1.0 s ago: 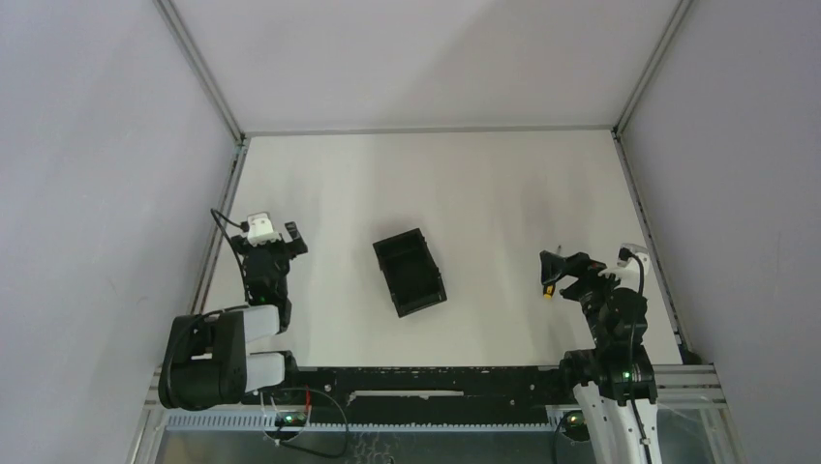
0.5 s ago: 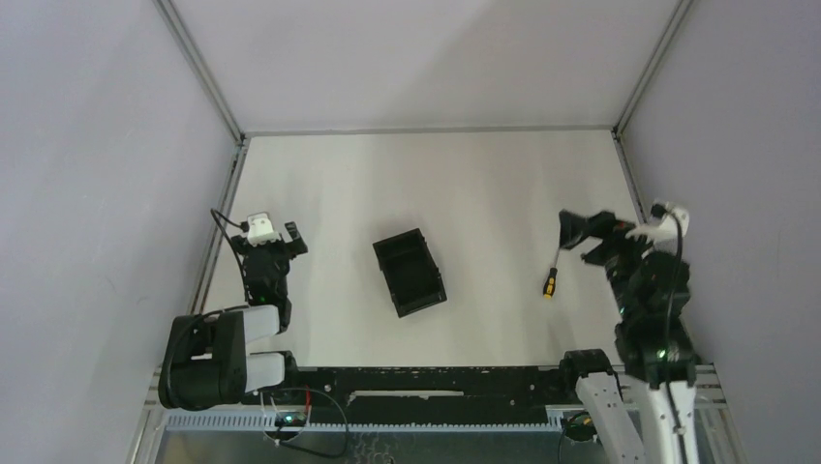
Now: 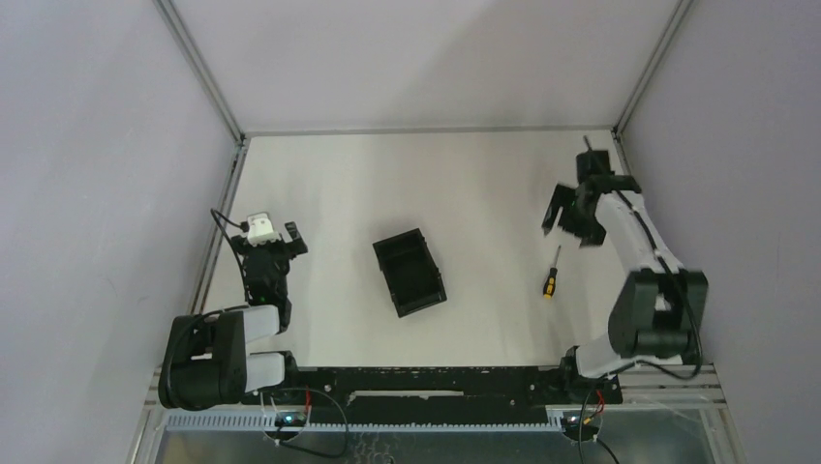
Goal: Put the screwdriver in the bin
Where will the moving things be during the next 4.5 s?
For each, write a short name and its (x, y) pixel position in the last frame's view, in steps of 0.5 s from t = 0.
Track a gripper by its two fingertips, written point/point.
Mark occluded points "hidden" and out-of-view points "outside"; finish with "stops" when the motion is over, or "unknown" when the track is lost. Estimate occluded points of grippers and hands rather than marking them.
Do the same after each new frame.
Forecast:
yellow and black screwdriver: (553, 273) (554, 266) (548, 235) (480, 227) (415, 253) (412, 269) (409, 278) stops
right gripper: (545, 232)/(581, 245) (545, 271)/(560, 276) (542, 242)/(552, 244) (475, 236)/(487, 235) (412, 257)/(423, 252) (407, 273)/(417, 267) (400, 273)/(420, 262) (422, 258)/(446, 251) (484, 267)/(508, 268) (505, 286)/(527, 291)

